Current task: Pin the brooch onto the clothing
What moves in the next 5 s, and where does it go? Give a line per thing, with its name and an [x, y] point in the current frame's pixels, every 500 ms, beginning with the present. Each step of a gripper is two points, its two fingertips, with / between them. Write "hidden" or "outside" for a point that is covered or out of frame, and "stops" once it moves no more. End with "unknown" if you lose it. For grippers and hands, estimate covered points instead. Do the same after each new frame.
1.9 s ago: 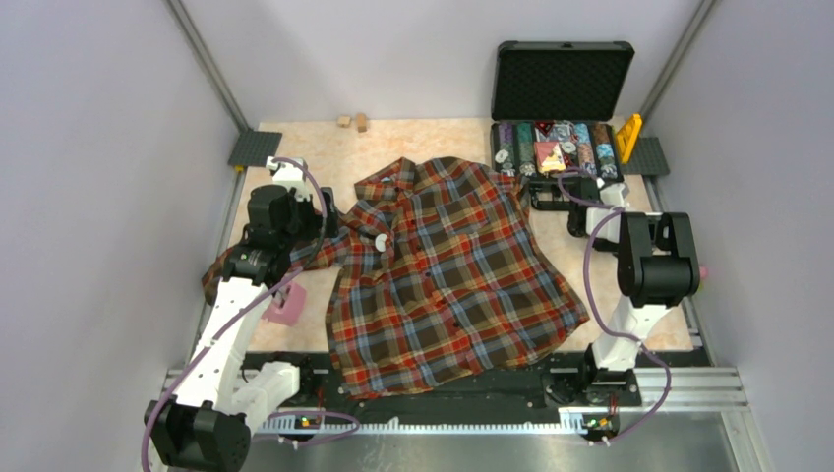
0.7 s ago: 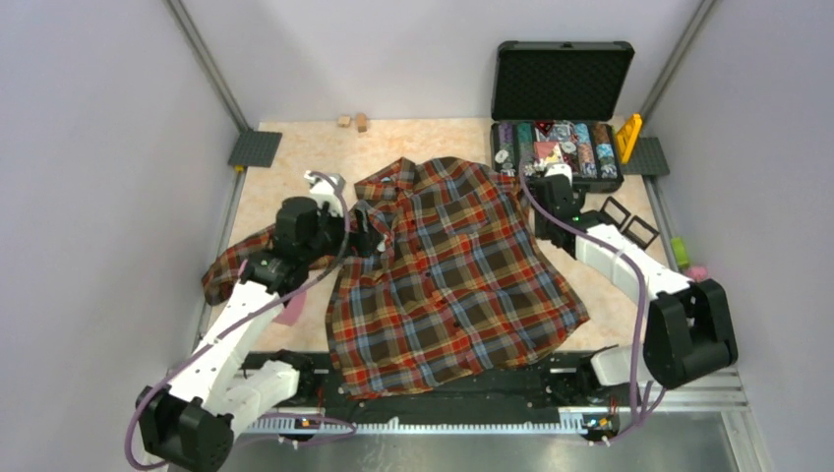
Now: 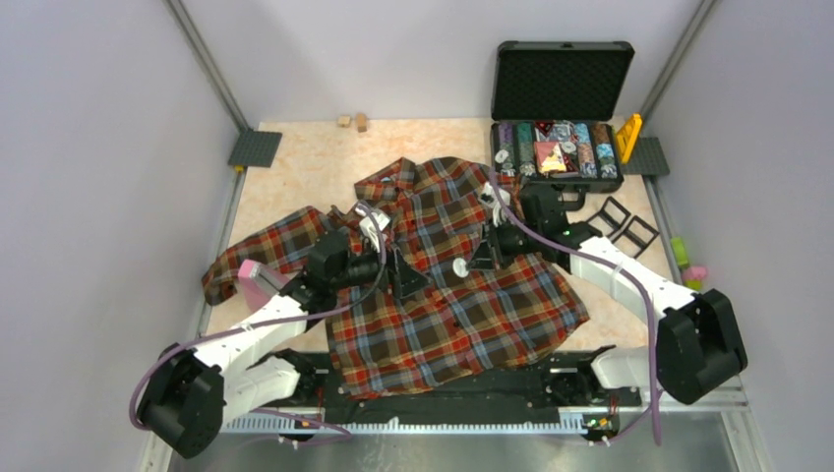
round white brooch: [460, 267] [450, 282] [444, 291] [444, 293] [436, 274] [430, 261] [430, 261] [433, 262] [437, 267] stops
robot's left gripper: [418, 270]/[435, 281] [433, 286]/[442, 297] [443, 293]/[446, 298] [445, 299]/[445, 299] [440, 278]/[440, 278] [432, 266]/[432, 266] [434, 266]/[434, 266] [435, 263]/[438, 273] [433, 269]/[436, 276] stops
robot's right gripper: [468, 267]/[468, 267] [457, 283]/[457, 283] [453, 289]/[453, 289] [453, 290]/[453, 290] [455, 273]/[459, 265] [449, 252]/[450, 248] [437, 259]/[437, 255] [438, 260]/[438, 260] [443, 263]/[443, 263] stops

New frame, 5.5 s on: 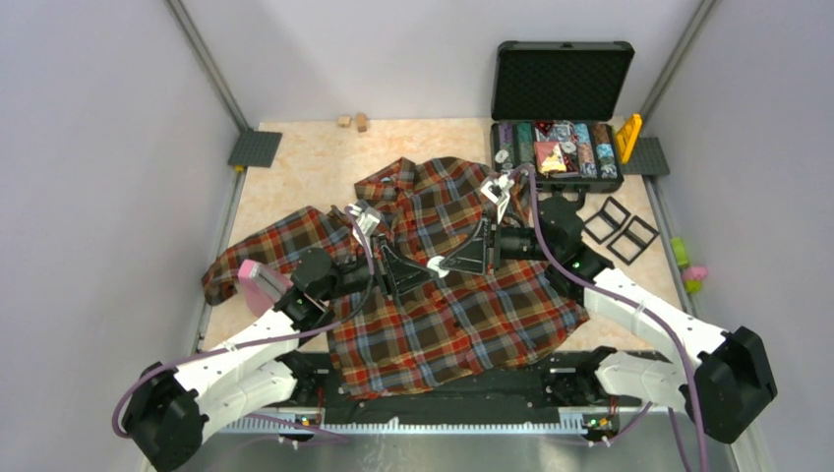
round white brooch: [438, 266] [436, 264] [433, 262] [393, 231] [366, 254] [365, 262] [369, 259] [372, 259] [376, 257] hidden [383, 250]
robot's left gripper: [439, 273]/[439, 273] [438, 274]/[438, 274] [436, 270]/[436, 270] [403, 240]/[403, 240] [364, 259]/[364, 259] [368, 273]/[368, 273] [372, 266]/[372, 266] stops
robot's right gripper: [441, 265]/[441, 264] [439, 265]/[439, 265] [439, 265]/[443, 257] [446, 255]/[454, 245] [407, 271]/[417, 268] [388, 269]/[397, 267] [391, 260]/[397, 259] [391, 261]/[391, 261] [386, 261]/[386, 261] [384, 263]/[384, 263] [394, 255]/[399, 253]

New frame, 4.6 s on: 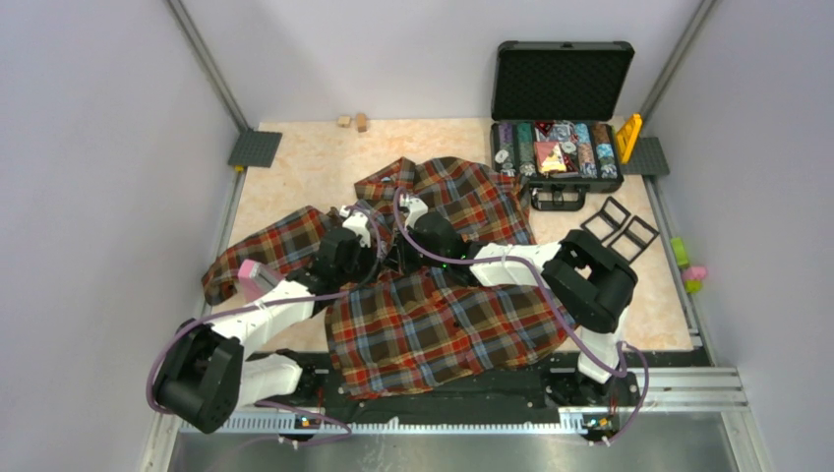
round white brooch: hidden [383, 250] [386, 248] hidden hidden hidden hidden [407, 244] [402, 240] [407, 253] [409, 257]
round blue-faced badge: [382, 246] [383, 245] hidden hidden hidden [425, 235] hidden hidden hidden hidden hidden
robot's left gripper: [383, 266]/[383, 266] [378, 263]/[378, 263] [377, 257]/[377, 257] [383, 260]/[383, 260] [385, 260]/[385, 260] [393, 261]/[393, 261] [406, 257]/[406, 257] [404, 248]/[404, 248] [402, 249]/[402, 249] [407, 264]/[407, 264] [408, 266]/[408, 266]
robot's right gripper: [384, 263]/[384, 263] [399, 252]/[406, 250] [427, 250]/[434, 248] [457, 243]/[466, 243] [461, 244]/[471, 243] [461, 243]/[471, 243] [460, 246]/[470, 246] [444, 264]/[456, 262] [437, 264]/[449, 255] [427, 265]/[433, 252] [414, 268]/[418, 257]

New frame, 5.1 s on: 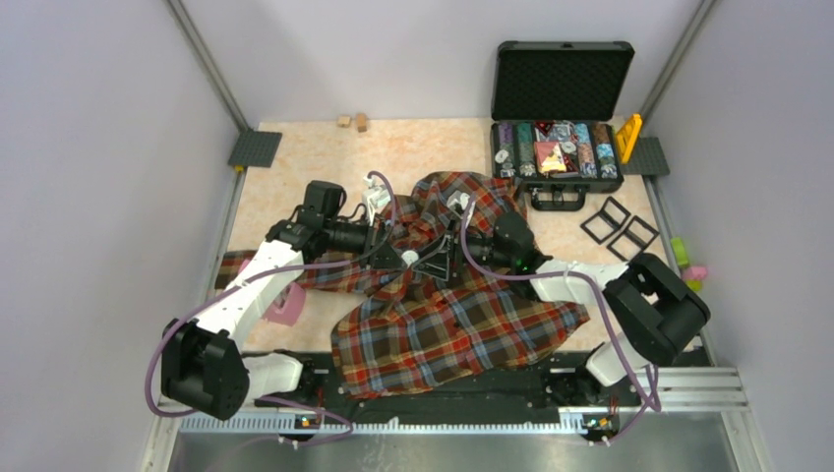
plaid shirt: [434, 287] [434, 288] [434, 288] [434, 288] [434, 288] [434, 288] [434, 288] [434, 288] [434, 288] [429, 281] [420, 272]
round white brooch: [409, 257] [409, 257] [406, 257] [405, 256] [406, 254] [407, 253] hidden [401, 269] [401, 269] [384, 255] [361, 242]
robot's left gripper: [408, 266]/[408, 266] [408, 267]/[408, 267] [407, 268]/[407, 268] [406, 268]/[406, 268] [405, 265]/[405, 265] [404, 266]/[404, 266] [375, 241]/[403, 253] [343, 245]/[378, 238] [362, 255]/[382, 250] [363, 245]/[363, 245] [327, 192]/[327, 192]
robot's right gripper: [413, 267]/[417, 258] [412, 264]/[414, 258] [407, 264]/[408, 260] [406, 263]/[408, 261] [408, 259]/[410, 257] [413, 250]/[418, 246] [442, 234]/[457, 223] [472, 240]/[492, 234] [506, 264]/[532, 267] [539, 282]/[568, 295] [539, 296]/[567, 311]

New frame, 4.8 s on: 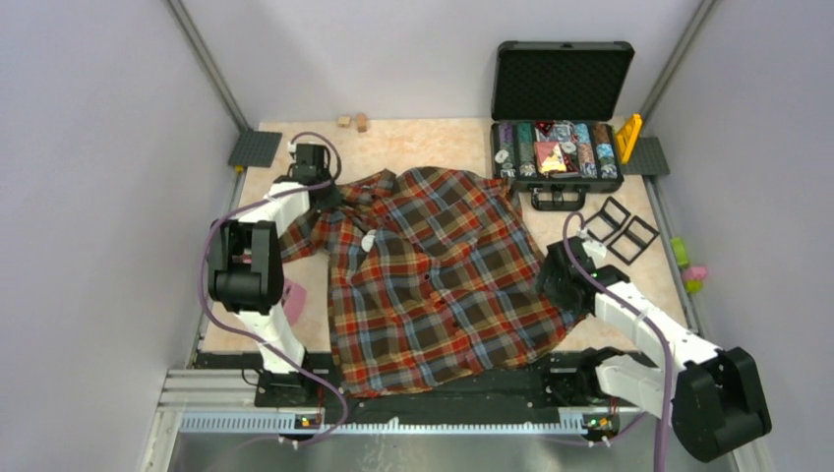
plaid shirt: [425, 275] [409, 265] stops
round white brooch: [367, 243] [348, 241] [349, 240] [357, 233] [358, 233] [358, 233] [358, 233] [358, 233] [358, 233] [358, 234] [362, 242]
round blue-faced badge: [371, 233] [349, 230] [349, 228] [356, 223] [356, 223] [356, 223] [356, 223] [356, 223] [356, 224] [356, 227] [356, 235]
robot's left gripper: [336, 201]/[336, 201] [317, 197]/[317, 197] [313, 198]/[313, 198] [307, 200]/[307, 200] [291, 201]/[319, 188] [312, 249]/[336, 239] [298, 254]/[317, 244] [307, 261]/[324, 251] [315, 248]/[318, 246] [305, 250]/[305, 250] [302, 262]/[302, 262]
robot's right gripper: [539, 292]/[567, 307] [541, 296]/[565, 309] [561, 294]/[561, 294] [578, 291]/[579, 293] [521, 241]/[553, 251] [481, 208]/[505, 210] [472, 207]/[486, 207] [469, 203]/[486, 203] [473, 201]/[482, 201] [487, 197]/[487, 197] [492, 197]/[492, 197]

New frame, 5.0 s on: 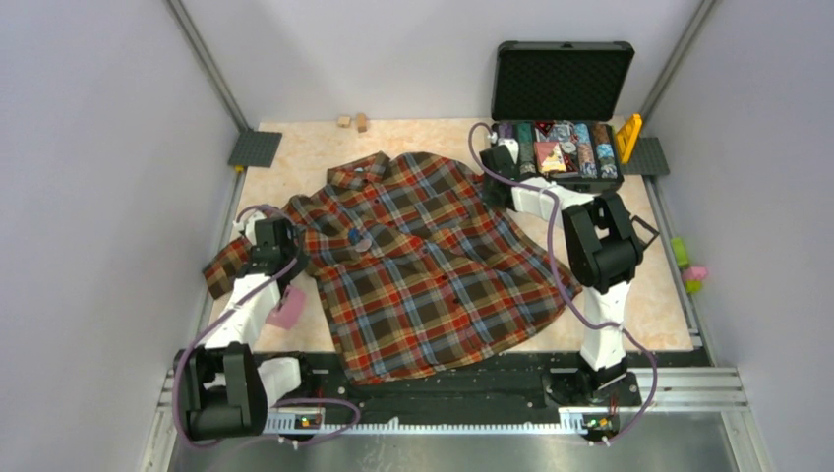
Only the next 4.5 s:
robot's left gripper: [301, 262]/[301, 262] [294, 251]/[313, 237] [331, 207]/[355, 196] [354, 211]/[376, 201] [352, 198]/[374, 187] [352, 194]/[373, 183] [352, 192]/[379, 183] [319, 185]/[351, 176] [280, 204]/[317, 192] [254, 215]/[296, 203]
robot's right gripper: [493, 197]/[493, 197] [471, 185]/[496, 185] [443, 213]/[471, 205] [390, 283]/[405, 272] [383, 309]/[396, 297] [379, 316]/[392, 306] [372, 303]/[399, 281] [451, 241]/[483, 235] [527, 212]/[563, 217] [562, 209]/[602, 215]

